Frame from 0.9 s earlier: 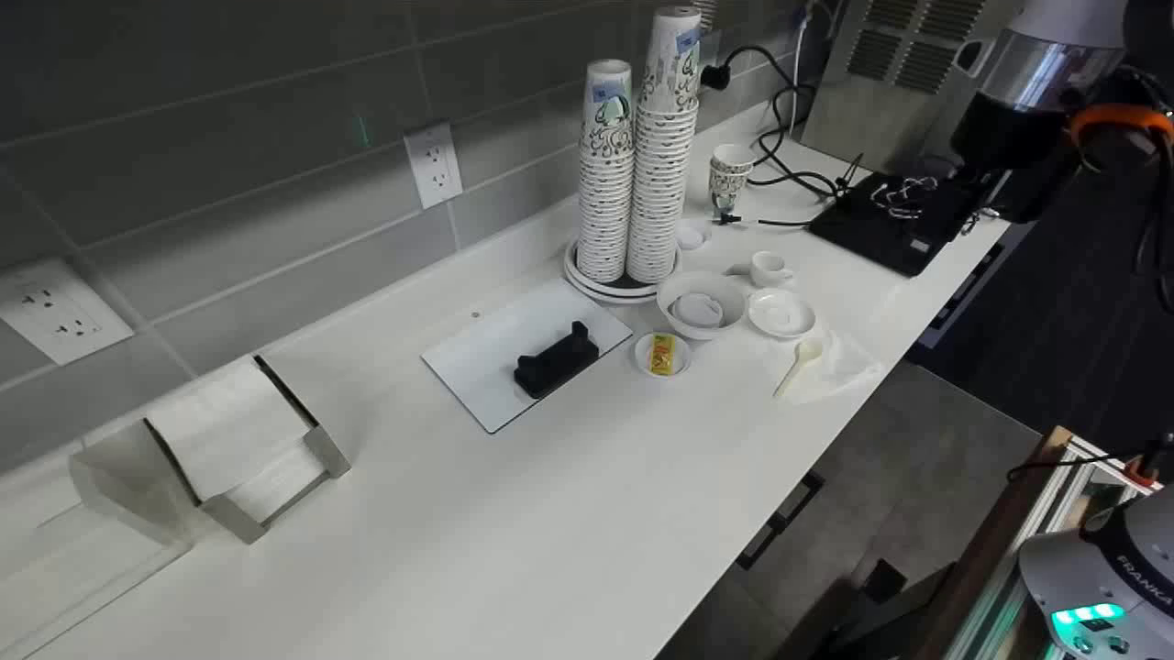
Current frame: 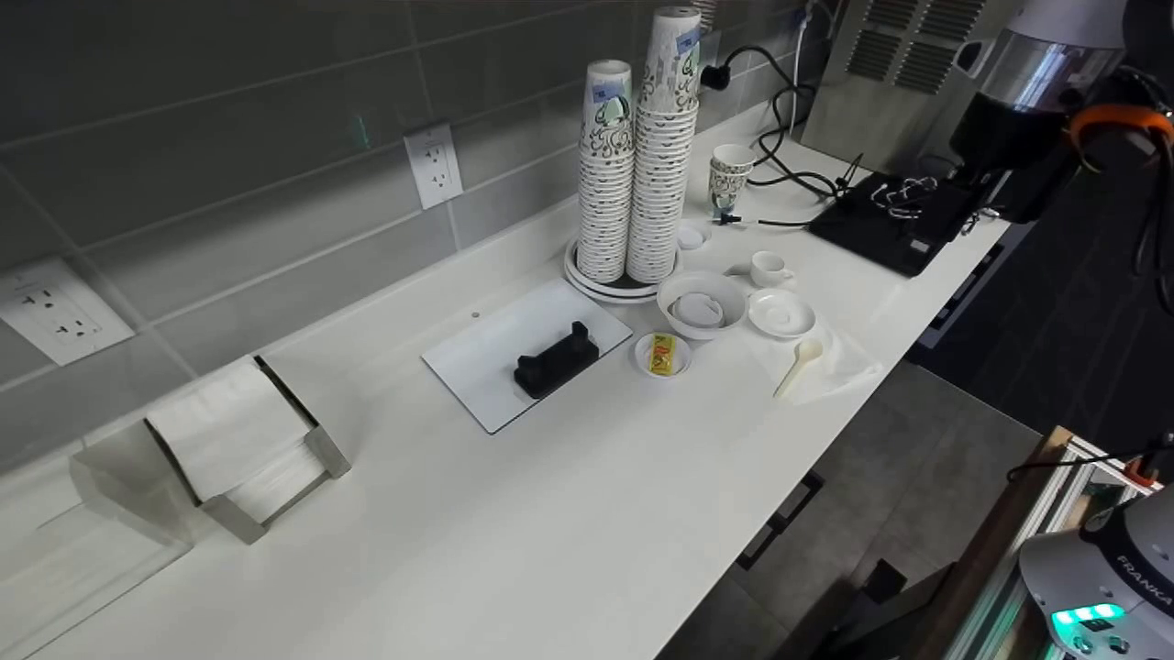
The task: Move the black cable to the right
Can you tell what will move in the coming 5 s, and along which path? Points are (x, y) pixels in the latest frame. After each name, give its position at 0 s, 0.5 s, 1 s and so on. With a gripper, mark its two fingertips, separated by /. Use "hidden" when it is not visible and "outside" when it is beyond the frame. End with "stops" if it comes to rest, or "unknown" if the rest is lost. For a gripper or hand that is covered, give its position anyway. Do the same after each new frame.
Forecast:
black cable: (800, 214) (800, 214) (800, 214) (800, 214) (800, 214) (800, 214) (800, 214) (800, 214) (800, 214) (807, 210) (851, 190)
gripper: (943, 236)/(912, 262) (943, 236)/(912, 262) (927, 216)/(896, 241) (885, 172)/(866, 202) (844, 177)/(831, 205) (837, 177)/(825, 204) (810, 187)/(800, 216) (787, 205)/(783, 228) (778, 220)/(778, 228) (795, 226)/(794, 227) (867, 201)/(868, 201)

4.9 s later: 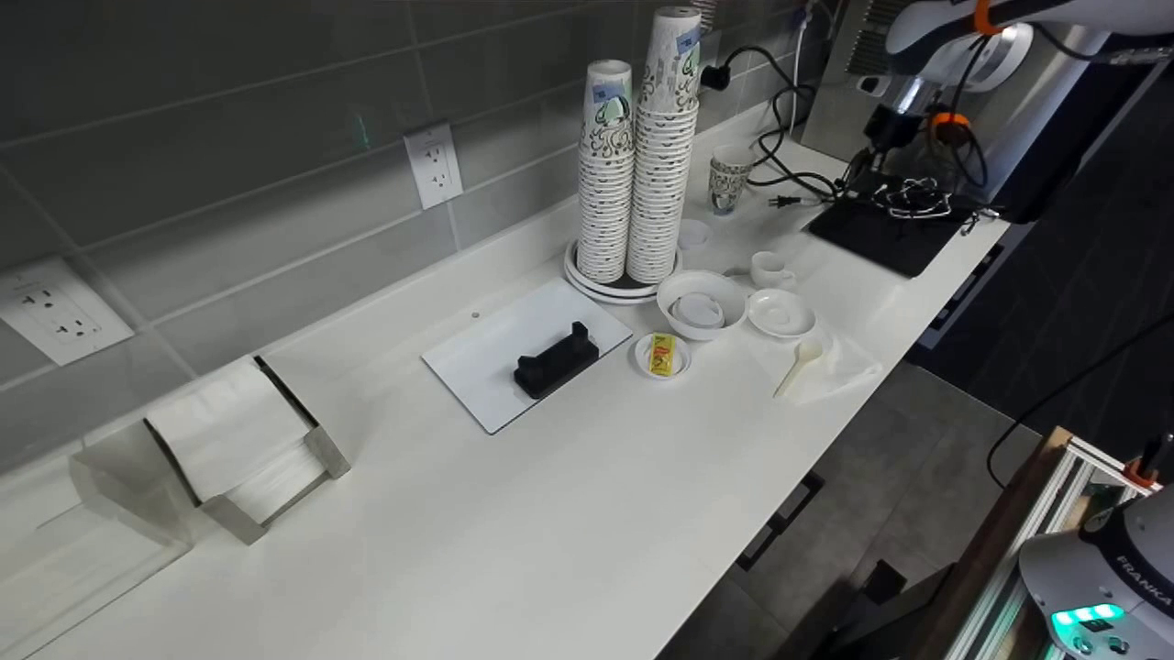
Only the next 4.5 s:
black cable: (835, 194) (893, 179) (892, 169) (898, 176) (899, 184) (899, 191) stops
gripper: (843, 207)/(843, 208) (909, 186)/(909, 186) (902, 170)/(901, 170) (895, 171)/(893, 171) (900, 180)/(898, 179) (917, 189)/(907, 186) (922, 153)/(891, 143) (910, 124)/(869, 116) (875, 145)/(840, 141) (855, 173)/(833, 179)

